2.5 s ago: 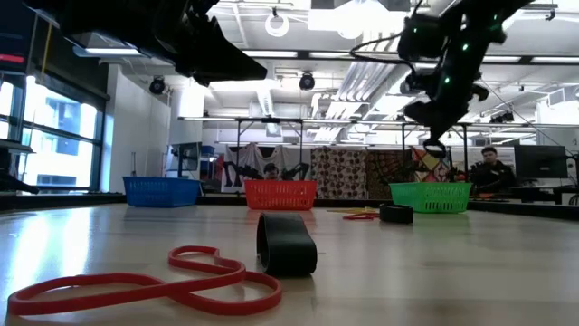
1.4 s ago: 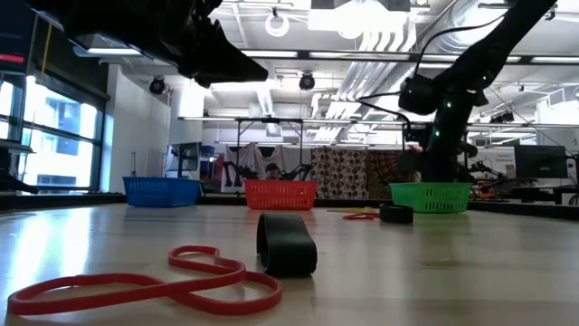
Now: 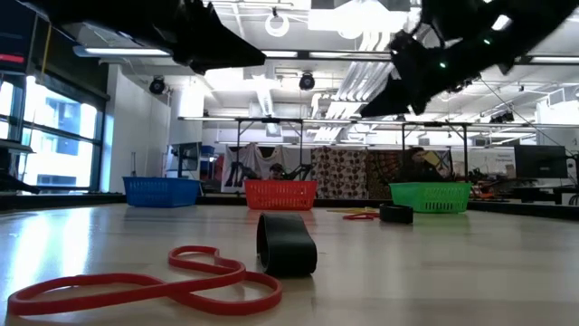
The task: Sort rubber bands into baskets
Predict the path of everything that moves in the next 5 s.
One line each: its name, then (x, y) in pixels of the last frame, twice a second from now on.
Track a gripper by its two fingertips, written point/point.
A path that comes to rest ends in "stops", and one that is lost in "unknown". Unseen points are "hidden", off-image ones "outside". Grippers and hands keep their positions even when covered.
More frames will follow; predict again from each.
robot's left gripper: (266, 58)/(266, 58) (220, 41)/(220, 41) (84, 6)/(84, 6) outside outside outside outside outside outside outside outside
robot's right gripper: (360, 114)/(360, 114) (388, 127)/(388, 127) (401, 111)/(401, 111) (405, 107)/(405, 107) (405, 107)/(405, 107) (405, 107)/(405, 107) (406, 108)/(406, 108) (406, 109)/(406, 109) (406, 109)/(406, 109) (405, 110)/(405, 110) (401, 121)/(401, 121)

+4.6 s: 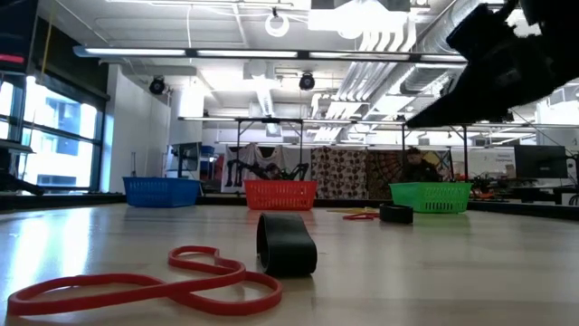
robot's left gripper: outside outside outside outside outside outside (152, 127)/(152, 127) (125, 160)/(125, 160) outside outside outside
robot's right gripper: (407, 123)/(407, 123) (401, 119)/(401, 119) (403, 123)/(403, 123) (404, 124)/(404, 124) (406, 124)/(406, 124) (404, 119)/(402, 120) (402, 101)/(396, 107) (397, 115)/(391, 121) stops

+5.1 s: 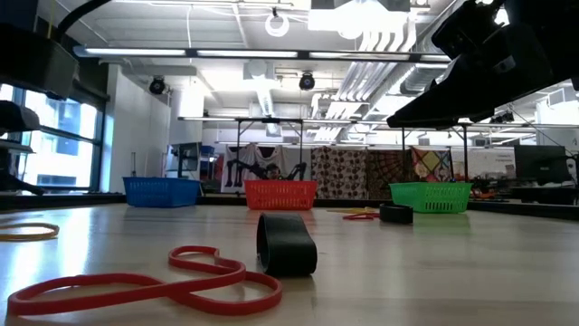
yellow rubber band: (23, 231) (102, 199) (181, 167) (261, 135) (287, 126) (297, 120) (300, 123) (297, 133) (286, 143) (277, 163) (281, 177)
robot's left gripper: outside (68, 188)/(68, 188) (198, 109)/(198, 109) (283, 69)/(283, 69) (296, 64)/(296, 64) (303, 53)/(303, 53) (299, 56)/(300, 55) (297, 64)/(298, 64) (250, 67)/(250, 67) (237, 63)/(237, 63) (237, 62)/(237, 62)
robot's right gripper: (395, 118)/(389, 123) (390, 103)/(384, 110) (390, 89)/(383, 98) (366, 63)/(360, 73) (315, 62)/(315, 66) (310, 71)/(309, 73) (303, 82)/(303, 82) (304, 102)/(304, 102) (289, 95)/(289, 95) (280, 145)/(280, 145) (288, 158)/(288, 158)

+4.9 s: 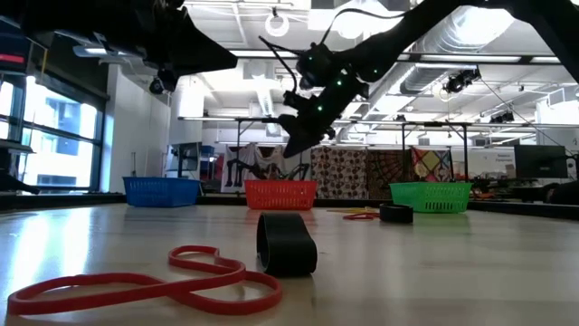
wide black rubber band: (286, 244) (286, 244) (286, 244) (286, 244) (286, 244) (286, 244) (288, 243) (289, 241) (296, 216) (334, 94) (357, 88)
robot's left gripper: (237, 62)/(237, 62) (237, 61)/(237, 61) (236, 66)/(236, 66) (227, 75)/(227, 75) (215, 120)/(211, 118) (258, 201)/(248, 209) (274, 215)/(259, 221) (284, 214)/(268, 221) (287, 223)/(283, 224) (334, 109)/(335, 109) (348, 105)/(348, 105)
robot's right gripper: (286, 156)/(286, 156) (288, 159)/(296, 158) (282, 135)/(282, 135) (309, 130)/(309, 130) (380, 130)/(380, 130) (386, 122)/(386, 122) (386, 122)/(386, 122) (386, 123)/(386, 123) (387, 124)/(387, 124) (386, 113)/(386, 114) (386, 97)/(379, 93)

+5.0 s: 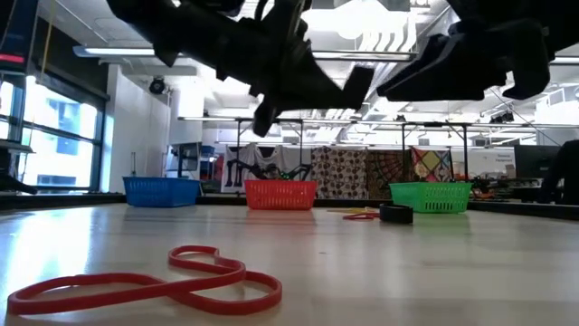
wide black rubber band: (357, 88) (358, 82) (358, 77) (359, 74) (360, 70) (364, 74) (383, 105) (419, 146) (429, 179) hidden hidden
robot's left gripper: (348, 105)/(348, 105) (354, 94)/(354, 94) (354, 94)/(354, 94) (354, 93)/(354, 93) (352, 98)/(356, 89) (349, 91)/(354, 82) (326, 80)/(330, 73) (314, 85)/(317, 77) stops
robot's right gripper: (386, 97)/(379, 93) (374, 66)/(368, 61) (362, 64)/(358, 59) (358, 64)/(358, 64) (356, 57)/(356, 57) (364, 63)/(364, 63) (376, 92)/(376, 92) (415, 143)/(415, 143) (428, 179)/(428, 179) (426, 175)/(434, 174) (373, 159)/(382, 162)

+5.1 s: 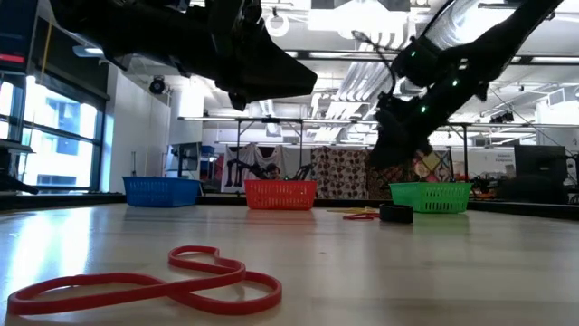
yellow rubber band: (354, 211) (354, 210) (354, 210) (350, 202) (329, 166) (307, 146) (293, 160) hidden hidden hidden hidden
robot's left gripper: (313, 88)/(316, 80) (312, 90)/(315, 83) (311, 92)/(314, 84) (310, 93)/(313, 85) (310, 87)/(312, 79) (310, 88)/(312, 80) (309, 86)/(311, 78) (309, 85)/(311, 77) (309, 85)/(311, 77) (304, 88)/(305, 80) (246, 99)/(232, 91)
robot's right gripper: (368, 166)/(377, 168) (357, 199)/(368, 198) (354, 213)/(362, 210) (352, 192)/(353, 192) (332, 125)/(332, 125) (313, 98)/(313, 98) (289, 122)/(289, 122) (293, 150)/(293, 150) (292, 151)/(298, 151) (305, 128)/(305, 128) (364, 119)/(364, 119)

